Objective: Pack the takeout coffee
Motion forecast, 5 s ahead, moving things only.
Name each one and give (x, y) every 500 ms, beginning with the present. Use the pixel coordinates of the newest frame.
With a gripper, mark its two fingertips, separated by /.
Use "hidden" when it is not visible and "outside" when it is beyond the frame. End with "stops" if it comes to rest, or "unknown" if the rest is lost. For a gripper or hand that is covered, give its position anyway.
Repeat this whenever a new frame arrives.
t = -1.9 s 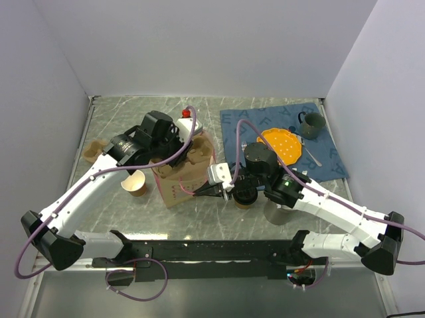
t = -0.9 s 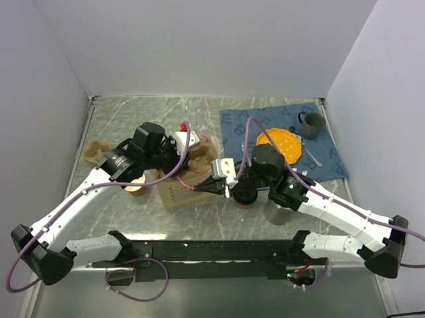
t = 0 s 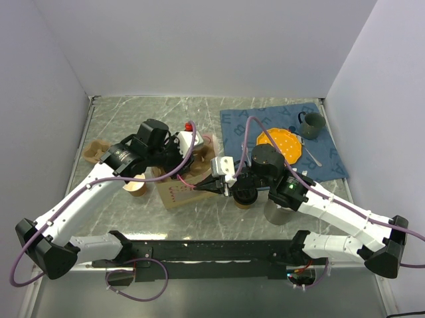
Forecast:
paper bag with pink handles: (186, 172) (186, 172) (187, 172) (188, 172) (187, 172) (190, 177) (197, 188) (198, 187) (189, 176) stops
brown pulp cup carrier: (188, 166) (188, 168) (189, 173) (189, 178) (189, 180) (190, 184) (190, 187) (189, 185) (188, 181) stops
robot's left gripper: (184, 158)/(190, 170) (186, 162)/(192, 175) (188, 165)/(192, 173) (184, 159)/(190, 171) (177, 131)/(192, 143) (159, 138)/(177, 147) (156, 147)/(175, 156) (162, 146)/(181, 156) (158, 147)/(178, 157) (160, 143)/(179, 154) (159, 149)/(176, 160)
robot's right gripper: (193, 187)/(193, 187) (193, 188)/(193, 188) (193, 187)/(193, 187) (193, 188)/(193, 188) (196, 189)/(196, 189) (210, 208)/(210, 208) (226, 232)/(226, 232) (226, 229)/(226, 229) (209, 202)/(209, 202) stops

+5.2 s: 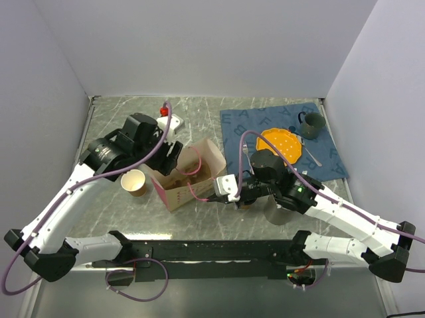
paper bag with pink handles: (187, 175) (185, 171) (186, 168) (202, 186) (193, 174) (197, 175) (201, 183) (198, 178) (196, 174) (193, 168) (192, 167)
brown pulp cup carrier: (188, 181) (185, 178) (185, 177) (209, 204) (193, 184) (201, 189) (211, 205) (206, 197) (200, 190) (196, 184) (197, 183)
robot's left gripper: (161, 153)/(176, 164) (169, 150)/(173, 153) (175, 150)/(175, 150) (178, 147)/(178, 147) (179, 149)/(179, 149) (176, 148)/(176, 148) (174, 145)/(174, 145) (175, 162)/(175, 162) (173, 149)/(173, 149) (171, 147)/(171, 147) (170, 140)/(170, 140)
robot's right gripper: (207, 199)/(207, 199) (205, 198)/(205, 198) (204, 196)/(204, 196) (199, 163)/(199, 163) (200, 179)/(200, 179) (195, 174)/(195, 174) (193, 175)/(193, 175) (210, 202)/(210, 202) (197, 174)/(197, 174) (196, 167)/(196, 167) (195, 158)/(195, 158)

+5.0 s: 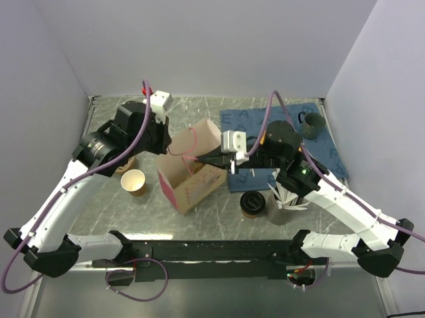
paper bag with pink handles: (192, 166) (183, 177) (173, 179) (174, 181) (173, 182) (173, 182) (174, 181) (177, 176) (180, 171) stops
brown pulp cup carrier: (197, 182) (189, 192) (179, 189) (179, 188) (179, 188) (179, 188) (178, 186) (177, 181) (179, 179) (178, 182) (180, 183)
robot's left gripper: (170, 140)/(170, 140) (164, 154)/(171, 155) (150, 132)/(173, 139) (186, 124)/(197, 140) (195, 132)/(198, 149) (204, 129)/(205, 148) (199, 145)/(199, 154) (189, 135)/(190, 136) (177, 139)/(177, 140) (169, 141)/(171, 141) (166, 143)/(167, 143)
robot's right gripper: (195, 158)/(195, 158) (195, 162)/(195, 162) (205, 166)/(210, 147) (223, 166)/(234, 156) (241, 176)/(253, 167) (246, 177)/(258, 169) (249, 178)/(261, 171) (245, 177)/(257, 171) (232, 174)/(244, 171) (215, 172)/(228, 172) (210, 181)/(223, 181)

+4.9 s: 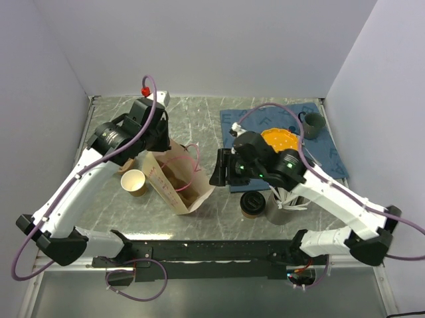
paper bag with pink handles: (177, 176) (187, 163) (195, 158) (201, 158) (200, 178) (192, 181) (191, 184) (192, 183) (192, 179) (190, 170) (188, 160)
brown pulp cup carrier: (179, 185) (187, 173) (194, 166) (199, 163) (198, 178) (191, 178) (189, 179) (188, 177) (188, 174) stops
open paper cup: (134, 183) (128, 188) (126, 191) stops
robot's left gripper: (168, 142)/(169, 142) (165, 146)/(165, 146) (164, 158)/(164, 158) (175, 149)/(175, 149) (172, 171)/(182, 177) (158, 172)/(171, 176) (146, 177)/(163, 178) (143, 187)/(159, 188) (142, 180)/(159, 180) (145, 153)/(166, 157) (153, 132)/(172, 139)
robot's right gripper: (211, 182)/(224, 181) (218, 177)/(218, 177) (226, 163)/(226, 163) (219, 151)/(219, 151) (217, 172)/(217, 172) (216, 178)/(216, 178) (214, 170)/(214, 170) (215, 168)/(215, 168) (217, 160)/(217, 160) (210, 149)/(218, 147) (212, 134)/(225, 132)

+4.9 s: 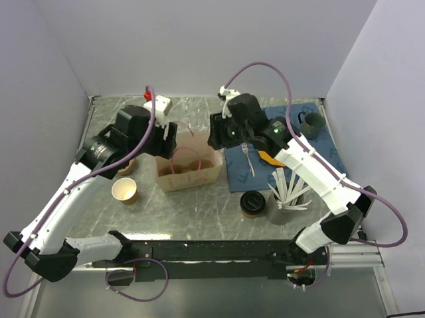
paper bag with pink handles: (189, 162) (187, 157) (185, 162) (184, 164) (192, 178) (200, 174) (202, 172) (203, 174) (208, 173) (205, 175) (205, 178)
brown pulp cup carrier: (187, 172) (188, 175) (187, 177) (185, 175) (190, 184) (195, 177) (197, 176) (198, 178) (202, 177) (203, 183) (203, 185)
robot's left gripper: (156, 137)/(175, 145) (158, 136)/(175, 143) (172, 146)/(185, 152) (161, 116)/(178, 120) (142, 111)/(162, 114) (164, 138)/(180, 144) (169, 146)/(180, 150) (163, 161)/(167, 162) (152, 162)/(170, 161) (155, 146)/(175, 150) (164, 147)/(178, 151)
robot's right gripper: (209, 142)/(221, 139) (217, 136)/(229, 139) (209, 144)/(220, 150) (209, 149)/(209, 149) (203, 153)/(203, 153) (203, 142)/(203, 142) (198, 146)/(198, 146) (205, 142)/(220, 136) (226, 147)/(242, 144) (216, 149)/(224, 146) (212, 150)/(219, 147)

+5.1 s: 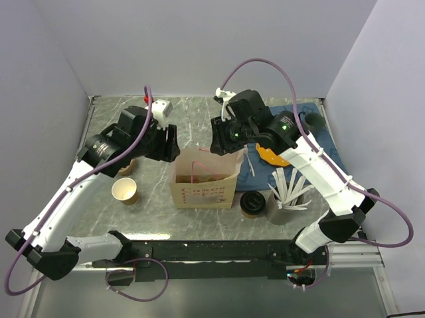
paper bag with pink handles: (205, 178) (205, 179) (196, 180) (184, 182) (186, 188) stops
brown pulp cup carrier: (203, 185) (203, 186) (196, 182) (187, 179) (191, 186) stops
robot's left gripper: (164, 148)/(179, 152) (172, 155)/(177, 156) (171, 153)/(171, 153) (158, 152)/(158, 152) (157, 160)/(157, 160) (156, 162)/(156, 162) stops
robot's right gripper: (211, 150)/(219, 147) (209, 147)/(218, 143) (211, 135)/(225, 130) (245, 183)/(260, 175) (244, 194)/(257, 182) (246, 202)/(258, 189) (248, 206)/(259, 193) stops

